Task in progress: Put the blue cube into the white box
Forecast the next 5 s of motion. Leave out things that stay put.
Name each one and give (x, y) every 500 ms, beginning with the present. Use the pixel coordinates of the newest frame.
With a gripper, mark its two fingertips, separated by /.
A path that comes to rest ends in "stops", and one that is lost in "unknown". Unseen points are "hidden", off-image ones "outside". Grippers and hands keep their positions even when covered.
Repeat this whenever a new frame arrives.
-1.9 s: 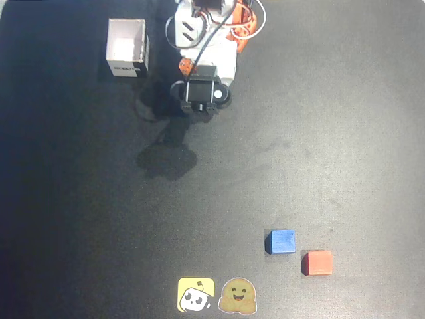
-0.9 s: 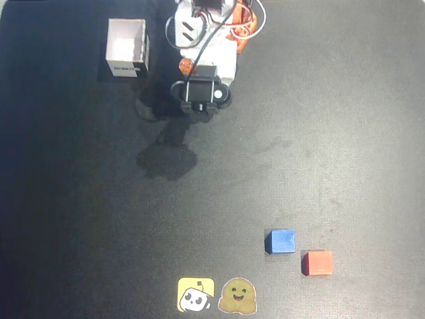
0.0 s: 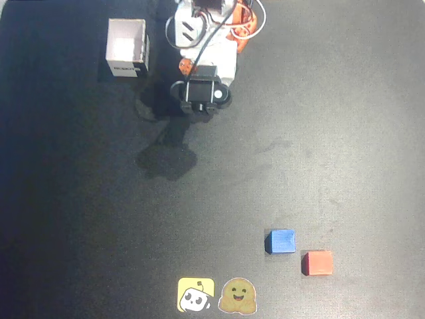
gripper: (210, 109)/(210, 109) (210, 109)/(210, 109) (210, 109)/(210, 109) (208, 117)/(208, 117) (245, 168)/(245, 168) (277, 228)/(275, 228) (294, 248)/(272, 247) (300, 249)/(270, 247) (305, 253)/(273, 252) (301, 258)/(279, 257) (297, 258)/(279, 257)

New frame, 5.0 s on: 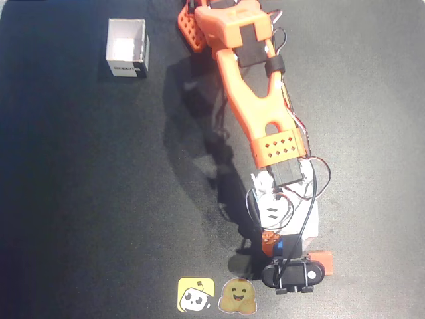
blue cube: (283, 242) (265, 226) (229, 197) (184, 156) hidden (126, 30) (121, 23) (120, 22) (120, 23) (121, 27) (126, 40)
gripper: (297, 258)/(279, 257) (284, 242)/(266, 241) (242, 217)/(223, 216) (179, 158)/(160, 155) (137, 95)/(119, 87) (123, 53)/(108, 41) (126, 41)/(113, 28) (112, 32)/(102, 18) (119, 39)/(108, 25) (123, 43)/(113, 30) (117, 49)/(103, 33)

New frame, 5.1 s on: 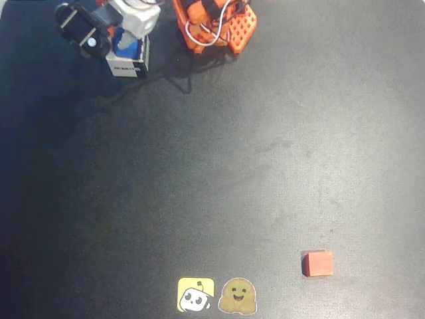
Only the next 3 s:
gripper: (117, 48)/(109, 39) (116, 72)/(116, 72) (192, 124)/(192, 124) (212, 106)/(212, 106) (213, 107)/(213, 107) stops

